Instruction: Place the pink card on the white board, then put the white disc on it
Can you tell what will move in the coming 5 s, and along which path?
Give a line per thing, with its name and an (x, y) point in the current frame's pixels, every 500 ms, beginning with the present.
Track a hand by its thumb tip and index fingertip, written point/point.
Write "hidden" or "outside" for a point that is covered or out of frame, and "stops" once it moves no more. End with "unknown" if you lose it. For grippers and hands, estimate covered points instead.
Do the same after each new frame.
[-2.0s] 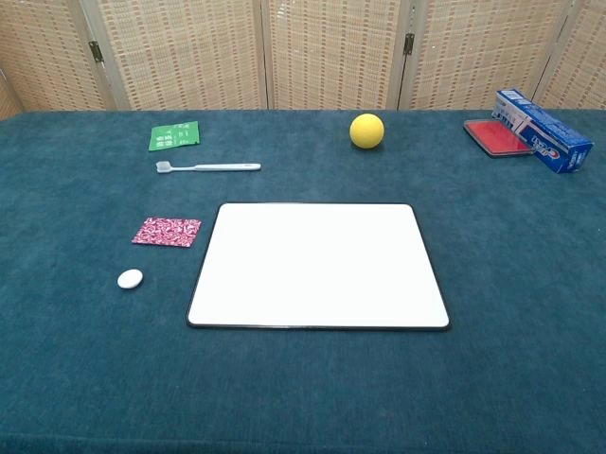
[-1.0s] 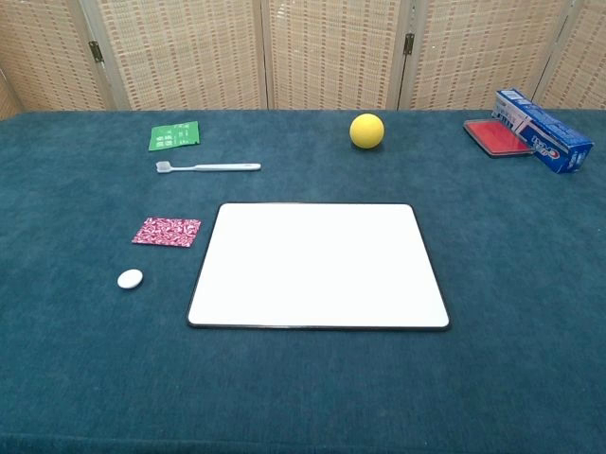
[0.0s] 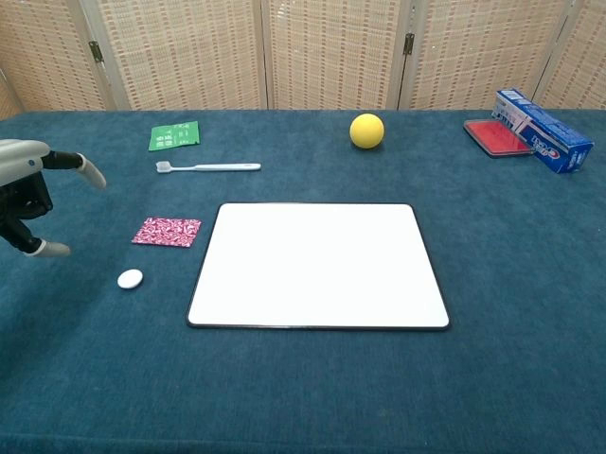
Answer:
robot hand: (67, 251)/(102, 185) (92, 249)/(122, 191) (121, 245)/(147, 195) (144, 246)/(168, 199) (158, 251)/(181, 208) (158, 253)/(179, 211) (161, 252)/(181, 213) (163, 247)/(182, 211) (161, 252)/(179, 216) (163, 252)/(179, 221) (163, 251)/(178, 221)

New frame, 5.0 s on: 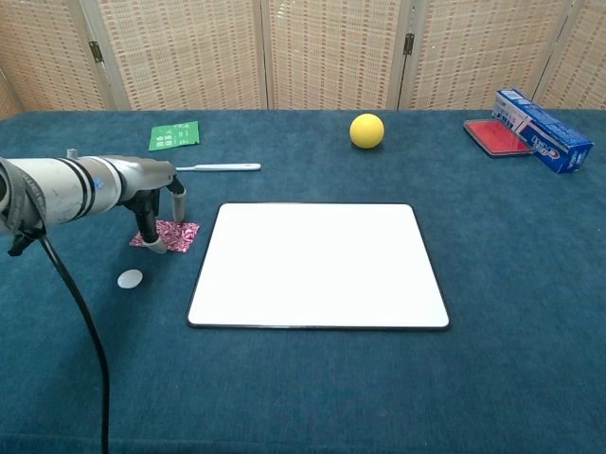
pink patterned card: (164, 236) (162, 220) (207, 219) (274, 249) (294, 259) stops
robot hand: (163, 251)/(178, 221) (159, 236)/(175, 205) (205, 238)/(222, 202) (272, 267)/(288, 230) (290, 275)/(310, 232) (255, 276)/(279, 228) (159, 288)/(183, 244) (129, 288)/(151, 252) (130, 287)/(150, 255) (127, 289)/(145, 258) (125, 292)/(140, 263)

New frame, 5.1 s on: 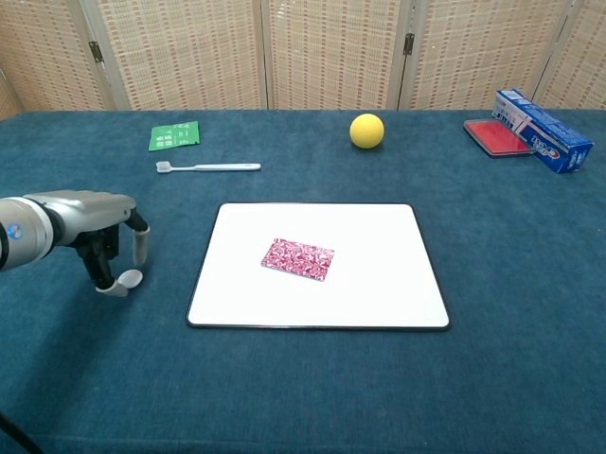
white disc: (130, 279) (130, 279) (131, 276) (154, 257) (216, 242) (275, 244) (312, 249) (327, 251) (312, 247) (300, 249) (296, 252)
robot hand: (124, 293)/(139, 264) (124, 295)/(138, 267) (128, 289)/(139, 265) (150, 271)/(162, 246) (211, 255)/(224, 231) (271, 256)/(283, 234) (307, 261)/(318, 239) (323, 263)/(334, 242) (308, 258)/(318, 238) (296, 259)/(307, 239) (287, 254)/(304, 231)

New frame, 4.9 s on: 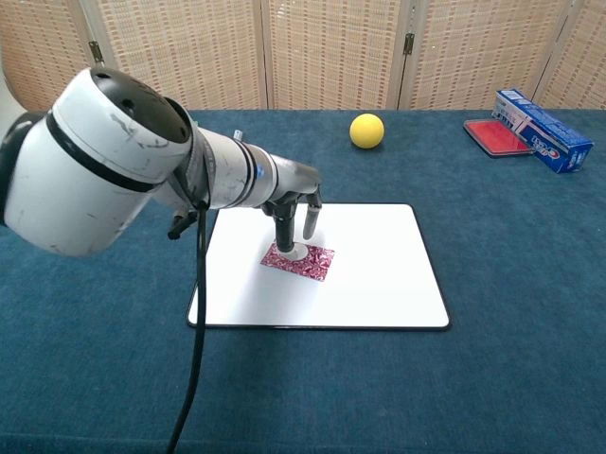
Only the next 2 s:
robot hand: (293, 257)/(307, 237) (266, 243)/(295, 206) (126, 210)/(177, 127) outside outside

